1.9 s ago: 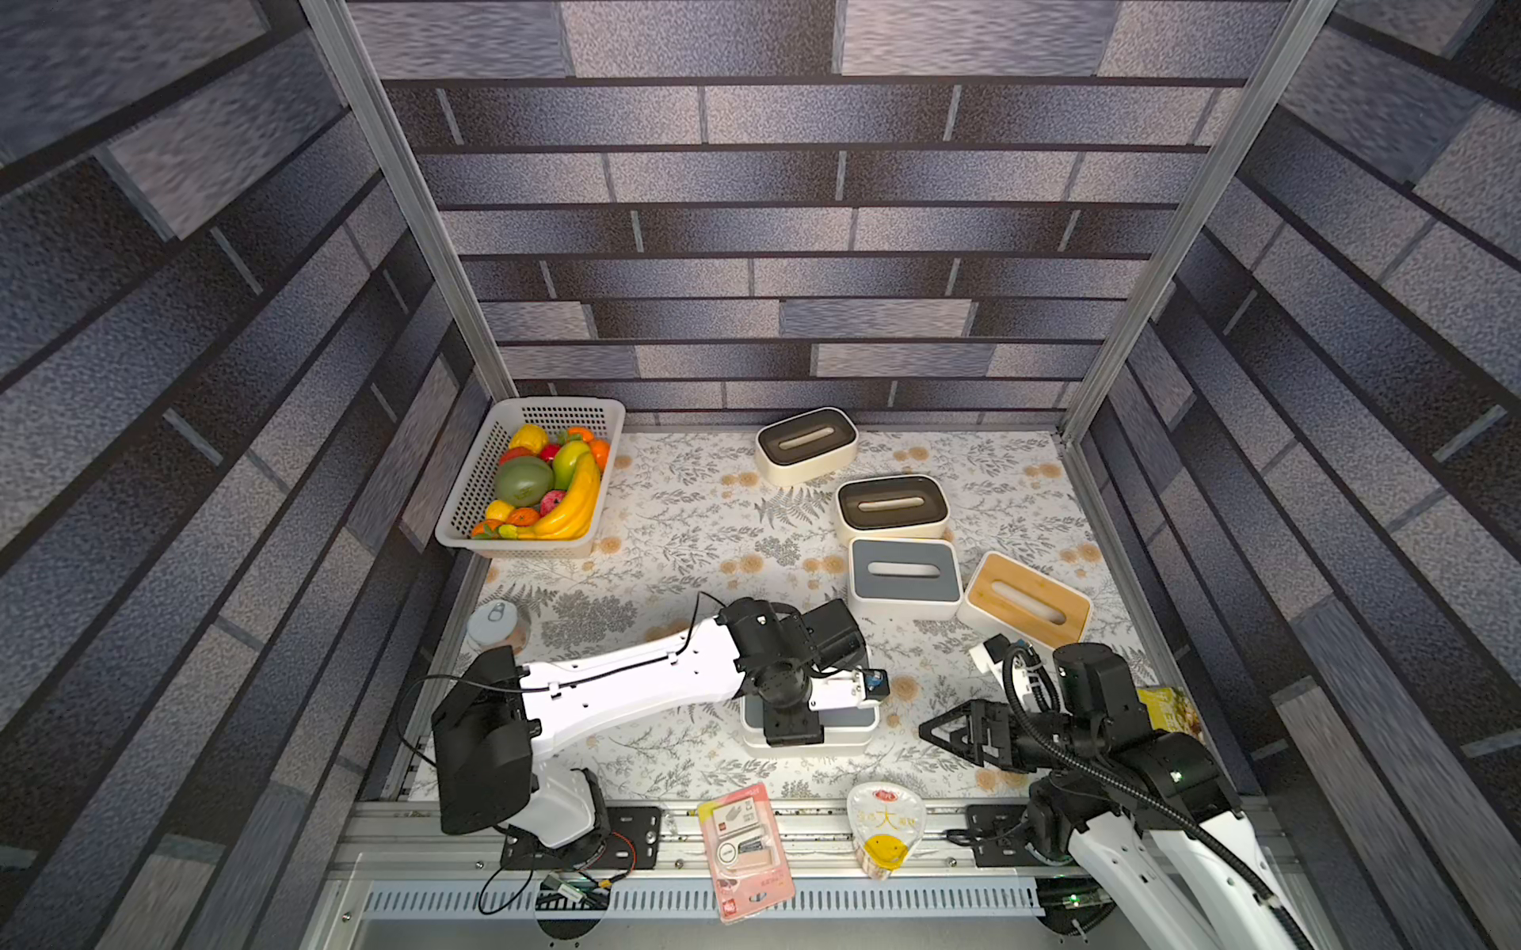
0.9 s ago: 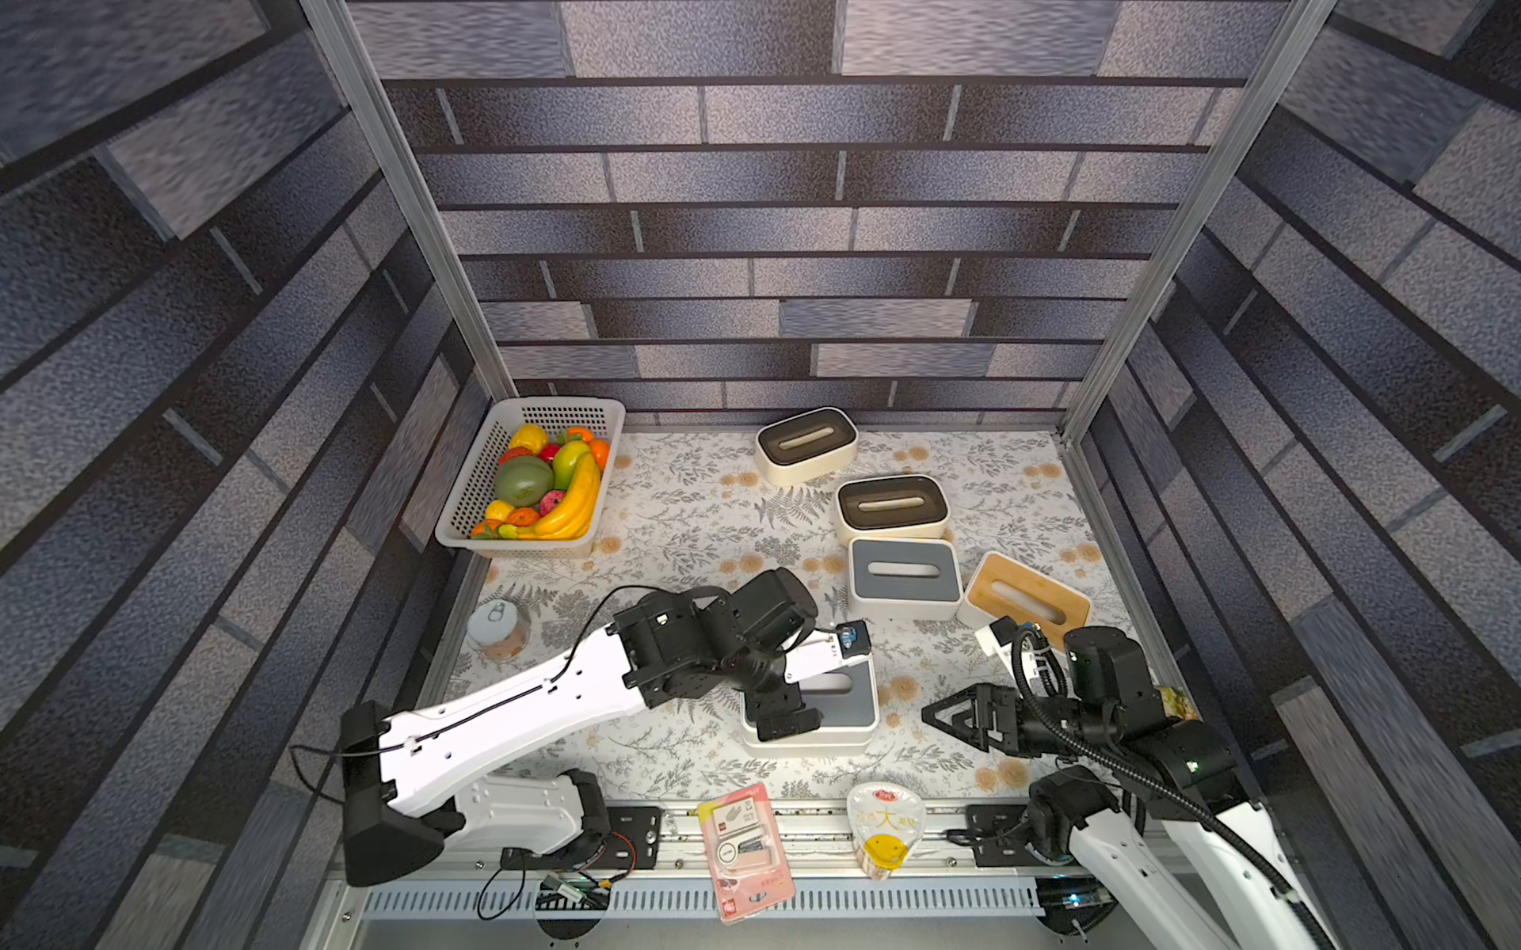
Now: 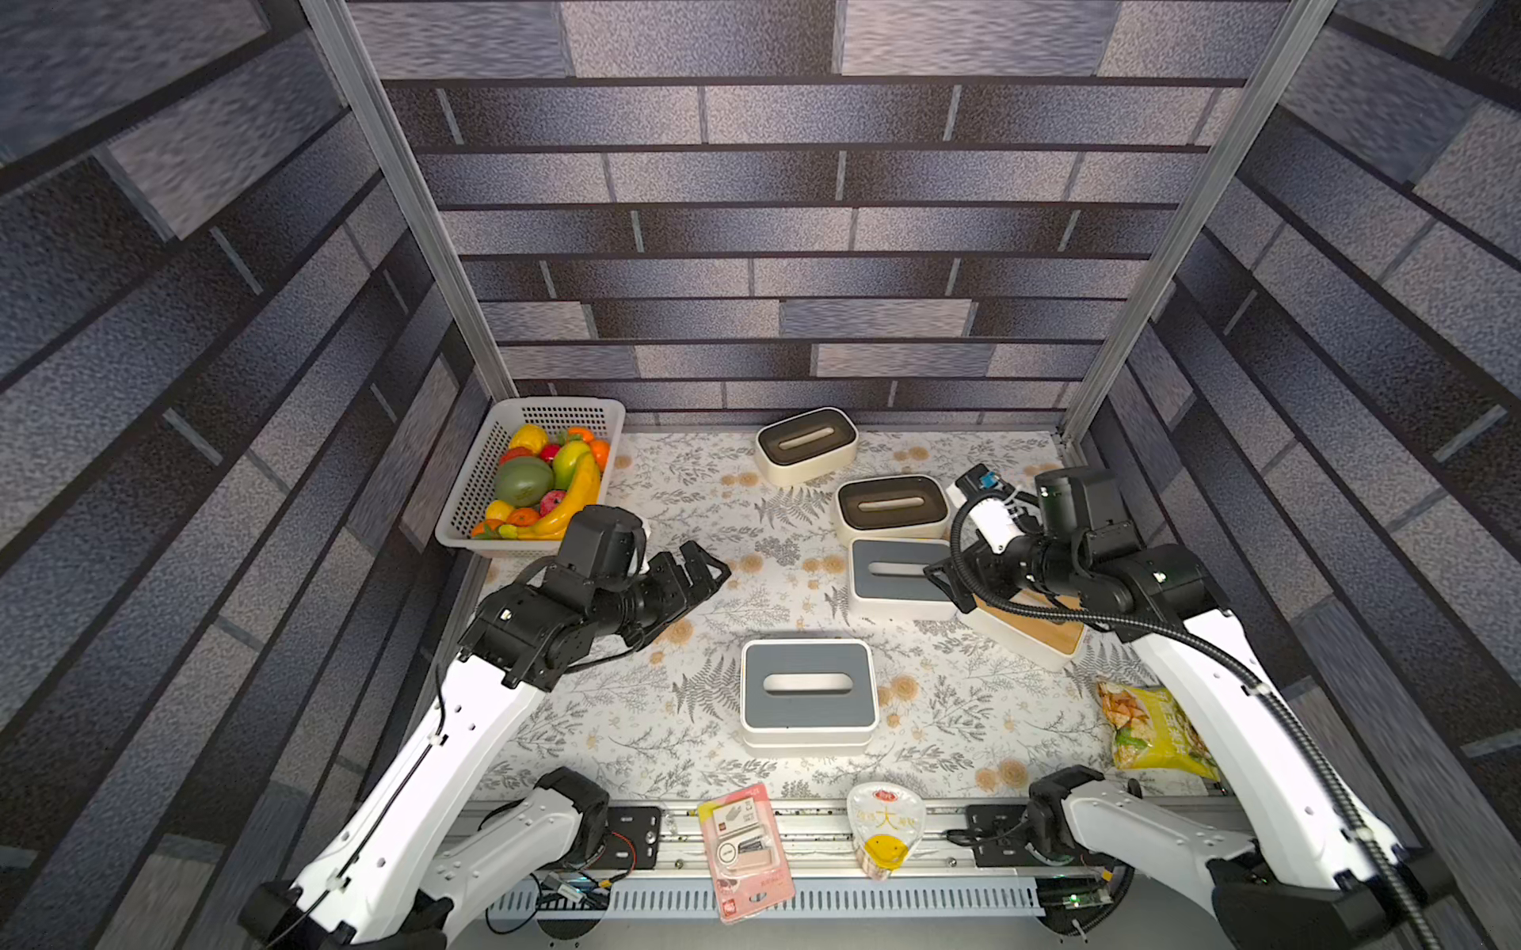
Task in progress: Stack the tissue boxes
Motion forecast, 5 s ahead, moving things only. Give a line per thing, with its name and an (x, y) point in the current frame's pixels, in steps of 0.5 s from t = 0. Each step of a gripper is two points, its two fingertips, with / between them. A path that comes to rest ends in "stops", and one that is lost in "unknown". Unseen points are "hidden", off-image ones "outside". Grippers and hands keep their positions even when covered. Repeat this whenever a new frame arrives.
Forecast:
robot's left gripper: (678, 610)/(727, 571) (672, 600)/(717, 572) (688, 588)/(729, 572) (697, 589)/(736, 576) (700, 590)/(738, 577) (701, 590)/(738, 577) (701, 591)/(738, 578) (684, 604)/(727, 586) (674, 608)/(715, 584) (678, 611)/(715, 588) (689, 642)/(721, 616)
robot's right gripper: (925, 572)/(975, 536) (919, 592)/(929, 542) (905, 602)/(908, 561) (900, 607)/(903, 570) (899, 608)/(902, 574) (896, 611)/(898, 580) (892, 611)/(893, 587) (893, 600)/(893, 574) (905, 589)/(907, 560) (905, 603)/(907, 571) (888, 633)/(887, 599)

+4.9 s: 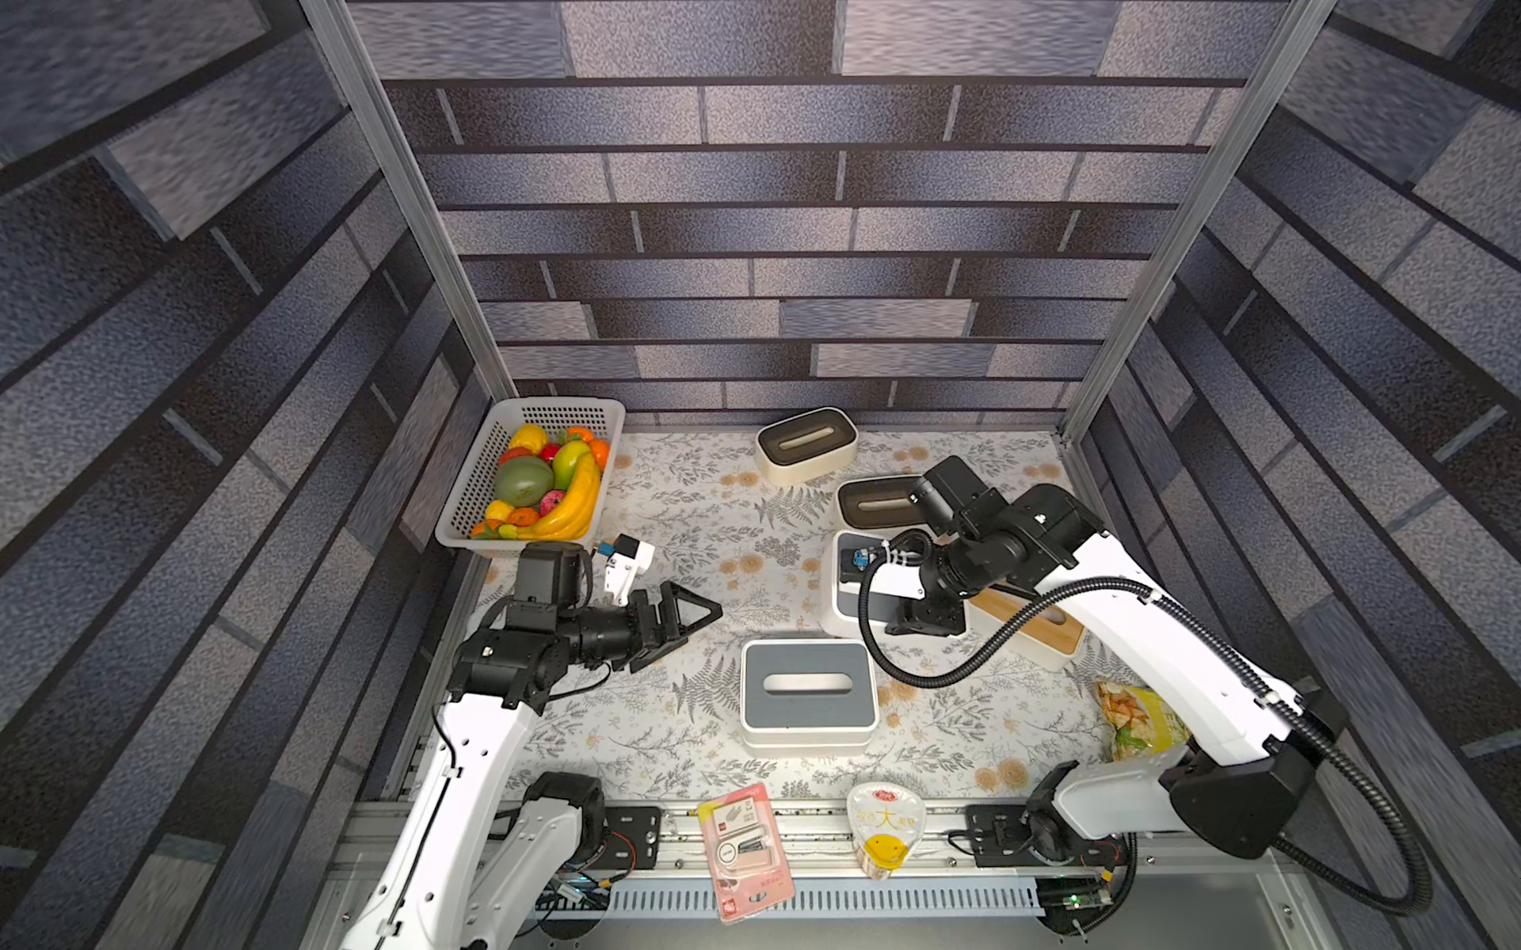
white tissue box with grey lid: (896, 587) (884, 603) (870, 624) (859, 643) (844, 661) (829, 670) (823, 672) stops
robot's left gripper: (687, 636)/(720, 611) (691, 658)/(722, 632) (689, 672)/(719, 643) (684, 687)/(708, 649) (684, 702)/(704, 662) (684, 713)/(704, 671) stops
robot's right gripper: (890, 629)/(889, 595) (883, 648)/(882, 612) (859, 666)/(859, 629) (850, 687)/(849, 649) (837, 712)/(835, 672) (818, 724)/(815, 685) (815, 719)/(812, 681) stops

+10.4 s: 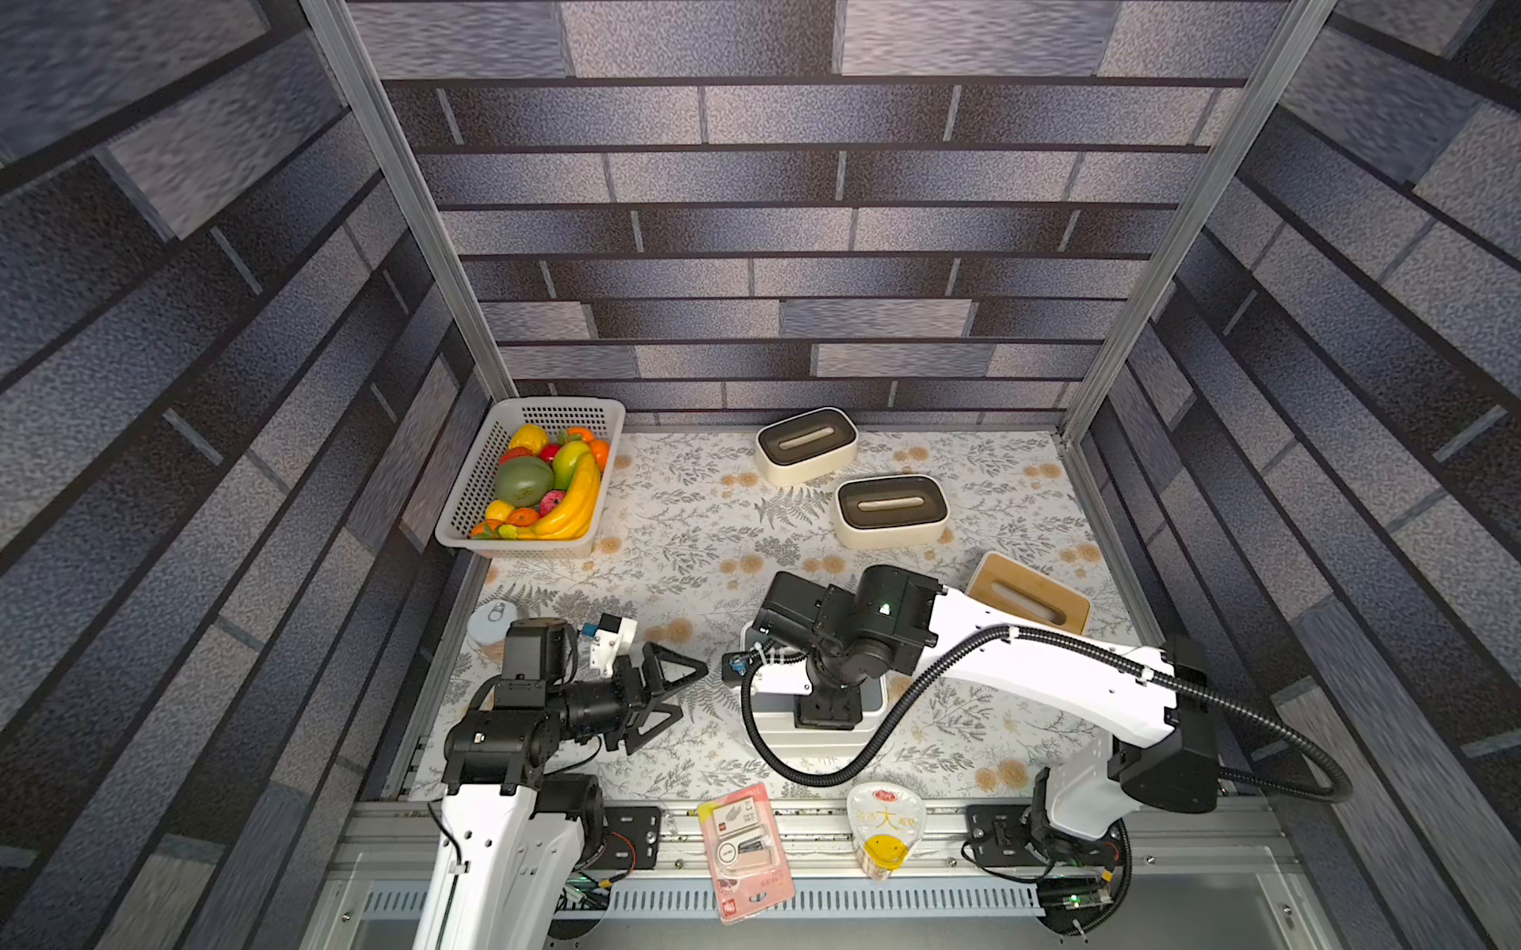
robot's left gripper: (682, 711)/(706, 669) (680, 694)/(707, 655) (688, 631)/(728, 602) (747, 529)/(793, 511) (768, 540)/(810, 533) (758, 539)/(797, 533) (762, 541)/(802, 535) (764, 541)/(803, 536) (768, 544)/(808, 540) (765, 542)/(804, 538) (727, 559)/(765, 538)
robot's right gripper: (806, 723)/(804, 675) (810, 715)/(809, 660) (902, 605)/(955, 555) (976, 577)/(1037, 545) (1002, 626)/(1034, 582) (997, 632)/(1022, 597) (995, 629)/(1018, 600) (996, 627)/(1018, 601) (995, 627)/(1013, 605) (985, 621)/(1000, 600) (976, 619)/(990, 595)

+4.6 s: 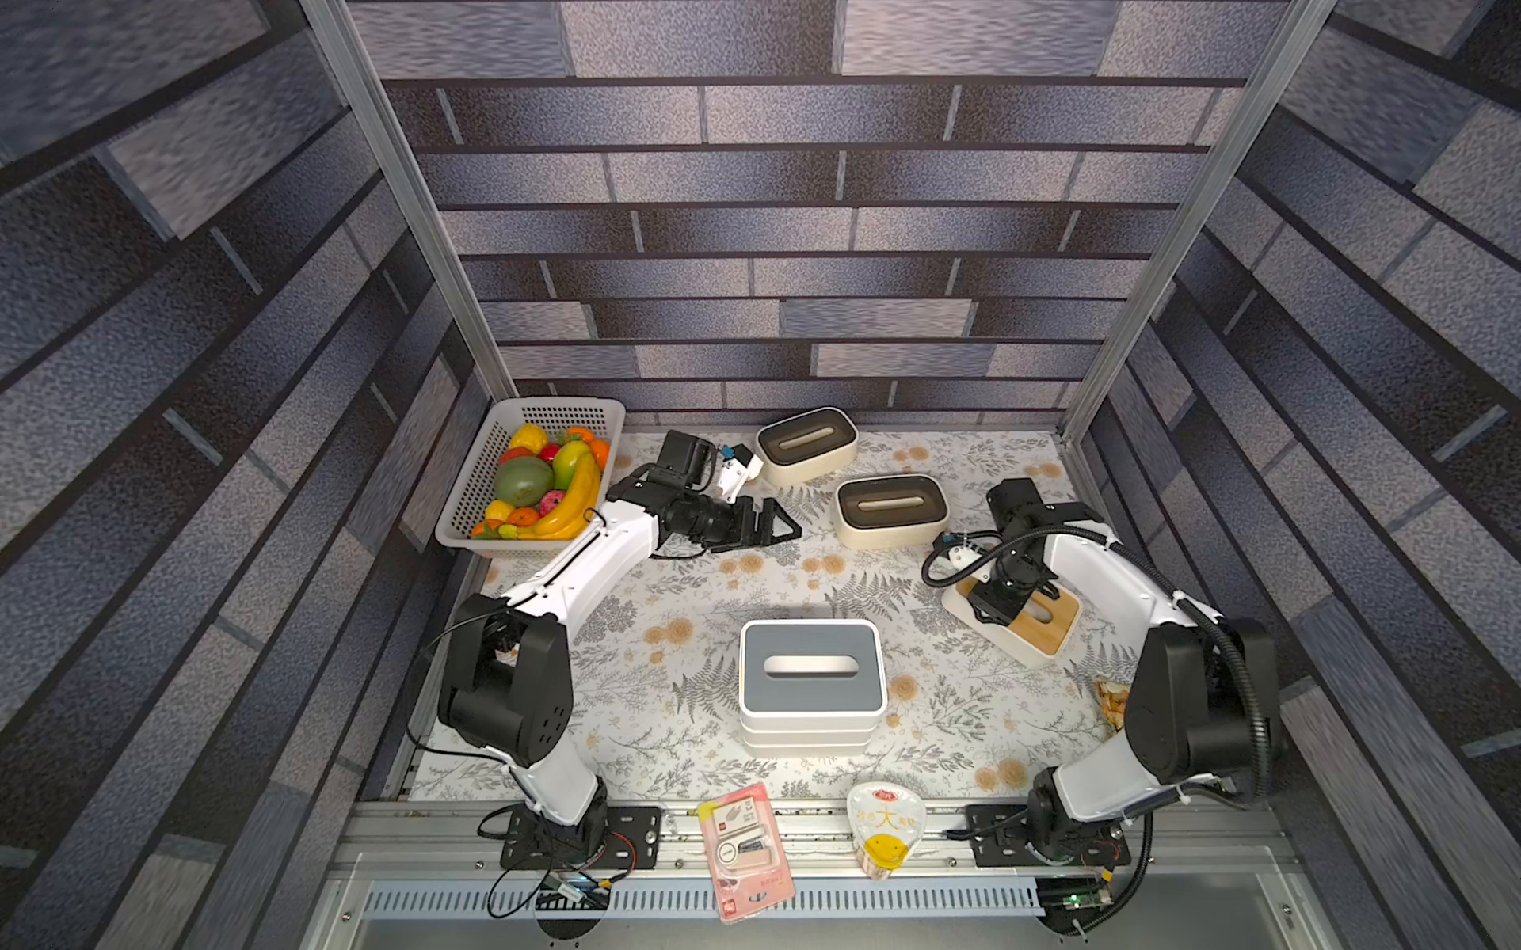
white tissue box with wooden lid: (1015, 613) (1010, 610) (993, 596) (965, 560) (911, 579) (863, 596) (841, 607) (825, 622) (834, 620) (834, 639) (836, 651)
robot's left gripper: (759, 538)/(798, 531) (722, 560)/(759, 538) (693, 617)/(727, 586) (691, 630)/(724, 597) (702, 638)/(730, 604) (694, 639)/(718, 603) (697, 649)/(719, 616) (696, 660)/(719, 627) (696, 662)/(719, 630) stops
robot's right gripper: (981, 618)/(996, 596) (973, 622)/(986, 597) (960, 610)/(972, 583) (936, 596)/(944, 563) (888, 610)/(890, 572) (844, 639)/(844, 599) (819, 641)/(821, 601) (802, 652)/(805, 612) (810, 649)/(814, 608) (808, 673)/(811, 632) (810, 685)/(813, 644)

